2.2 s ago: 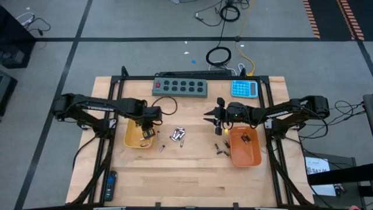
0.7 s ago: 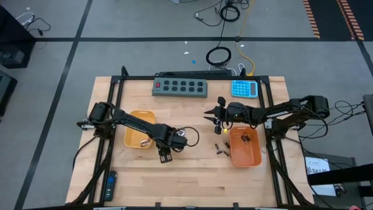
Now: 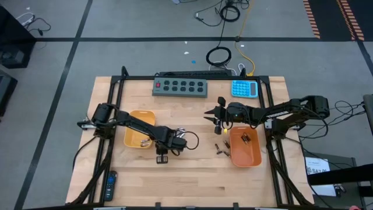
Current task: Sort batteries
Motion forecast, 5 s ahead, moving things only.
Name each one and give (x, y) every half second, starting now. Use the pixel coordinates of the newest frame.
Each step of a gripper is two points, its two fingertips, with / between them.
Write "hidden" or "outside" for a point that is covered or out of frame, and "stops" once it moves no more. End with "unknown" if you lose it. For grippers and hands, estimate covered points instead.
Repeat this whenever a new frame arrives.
robot's left gripper: (162, 148)/(162, 150) (165, 146)/(165, 146) (156, 127)/(156, 127) (146, 130)/(146, 130) (145, 128)/(147, 131) (160, 120)/(162, 124) (171, 125)/(175, 131) (174, 127)/(177, 132) (171, 128)/(174, 133) (167, 125)/(168, 127) (148, 127)/(148, 128)

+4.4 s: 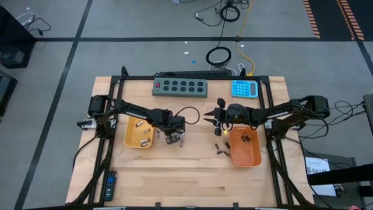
robot's left gripper: (169, 127)/(170, 128) (153, 126)/(154, 127) (140, 129)/(141, 131) (147, 114)/(151, 120) (175, 123)/(176, 130) (176, 132)/(178, 138) (176, 132)/(177, 139) (175, 131)/(176, 138) (174, 127)/(175, 133) (173, 128)/(173, 132) (174, 130)/(174, 135)
robot's right gripper: (203, 118)/(204, 115) (205, 120)/(205, 117) (204, 122)/(204, 119) (204, 121)/(204, 118) (204, 124)/(205, 121) stops

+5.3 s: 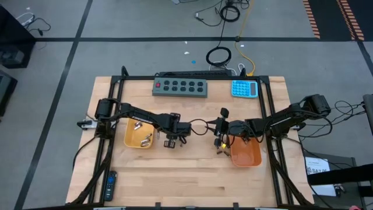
robot's left gripper: (176, 131)/(175, 135) (172, 130)/(172, 132) (138, 130)/(139, 132) (148, 126)/(151, 132) (169, 133)/(169, 140) (170, 137)/(170, 139) (170, 135)/(170, 135) (162, 123)/(163, 124) (171, 119)/(172, 122) (171, 125)/(172, 130) (176, 126)/(176, 134)
robot's right gripper: (205, 126)/(206, 123) (205, 126)/(206, 123) (204, 129)/(205, 125) (203, 128)/(204, 125) (203, 130)/(204, 126) (203, 132)/(204, 128) (203, 132)/(204, 128) (202, 125)/(203, 122) (211, 125)/(212, 121) (213, 133)/(214, 128) (213, 132)/(213, 131)

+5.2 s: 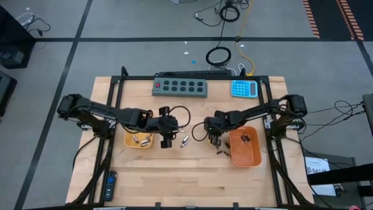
robot's left gripper: (178, 123)/(179, 131) (181, 124)/(180, 131) (188, 135)/(184, 140) (192, 136)/(188, 140) (191, 137)/(190, 139) (190, 135)/(189, 136) (175, 132)/(174, 134) (147, 132)/(147, 134) (146, 133)/(146, 134) (144, 133)/(145, 135) (143, 130)/(144, 135)
robot's right gripper: (211, 132)/(211, 131) (197, 133)/(197, 133) (189, 137)/(189, 137) (189, 140)/(189, 140) (190, 141)/(190, 141) (190, 139)/(189, 134) (194, 138)/(193, 132) (192, 131)/(191, 126) (192, 132)/(192, 126) (193, 135)/(192, 129) (192, 135)/(191, 129)

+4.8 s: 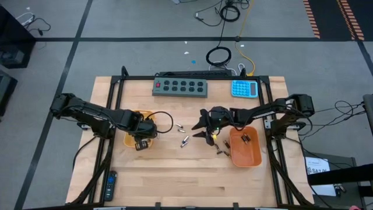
robot's left gripper: (143, 131)/(144, 135) (151, 129)/(152, 135) (170, 128)/(170, 137) (176, 122)/(177, 130) (178, 120)/(178, 128) (180, 121)/(179, 128) (180, 121)/(179, 128) (179, 125)/(179, 125) (170, 123)/(170, 124) (143, 131)/(143, 131) (141, 128)/(141, 128)
robot's right gripper: (192, 135)/(191, 129) (192, 135)/(192, 129) (195, 133)/(195, 127) (199, 128)/(198, 122) stops

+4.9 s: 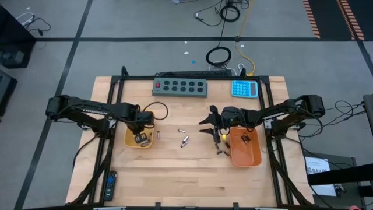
robot's left gripper: (140, 129)/(140, 130) (143, 123)/(143, 124) (142, 122)/(144, 125) (143, 120)/(145, 124) (158, 128)/(159, 134) (174, 127)/(175, 135) (183, 131)/(185, 138) (187, 135)/(189, 141) (186, 133)/(187, 139) (185, 133)/(185, 134) (186, 134)/(186, 136)
robot's right gripper: (199, 130)/(198, 124) (199, 133)/(199, 127) (199, 133)/(199, 127) (199, 133)/(199, 127) (200, 133)/(199, 127) (200, 132)/(200, 126) (202, 131)/(202, 124) (206, 127)/(207, 121) stops

